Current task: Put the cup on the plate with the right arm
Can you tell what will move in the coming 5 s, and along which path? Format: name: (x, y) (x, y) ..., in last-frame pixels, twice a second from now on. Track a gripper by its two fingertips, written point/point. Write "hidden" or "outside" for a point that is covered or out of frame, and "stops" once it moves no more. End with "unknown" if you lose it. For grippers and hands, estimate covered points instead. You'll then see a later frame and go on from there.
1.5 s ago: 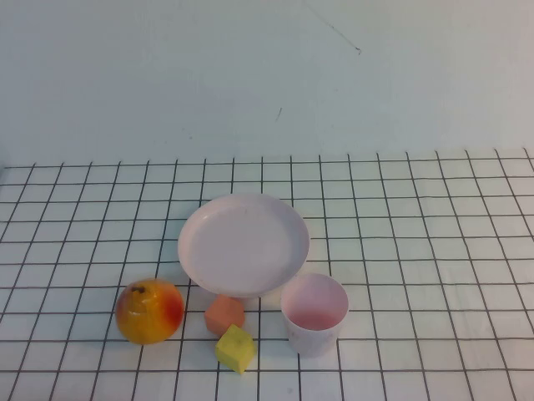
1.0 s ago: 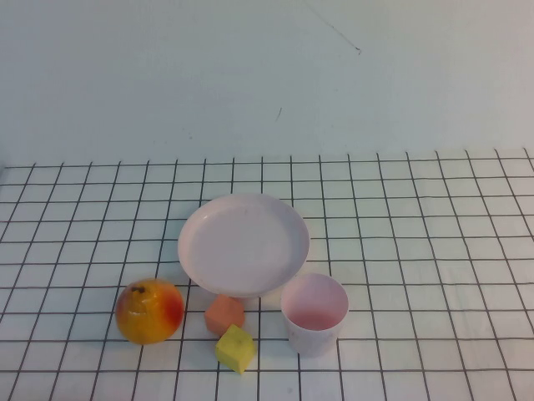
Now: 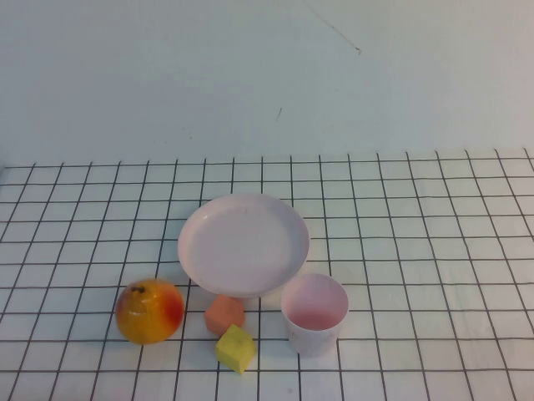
robot's right gripper: outside outside outside outside outside outside outside outside outside (468, 185)/(468, 185) (343, 214)/(343, 214)

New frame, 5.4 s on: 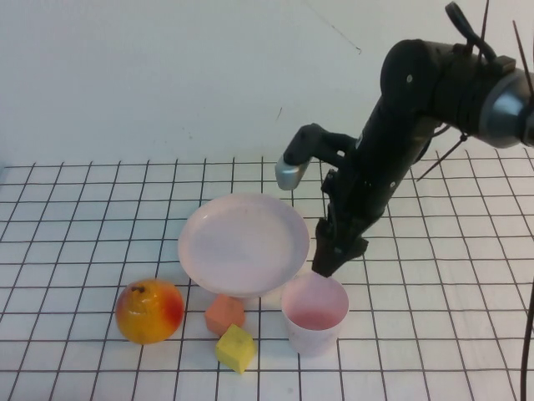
pink cup: (314, 314) (321, 313) (291, 272) (261, 231) (262, 228) (251, 218) stops
robot's right gripper: (321, 265)/(331, 237) (332, 302)/(336, 284) (308, 255)/(308, 253) (259, 221)/(260, 220) (264, 217)/(265, 213) (251, 198)/(262, 177) (345, 27)/(347, 23) outside outside outside outside

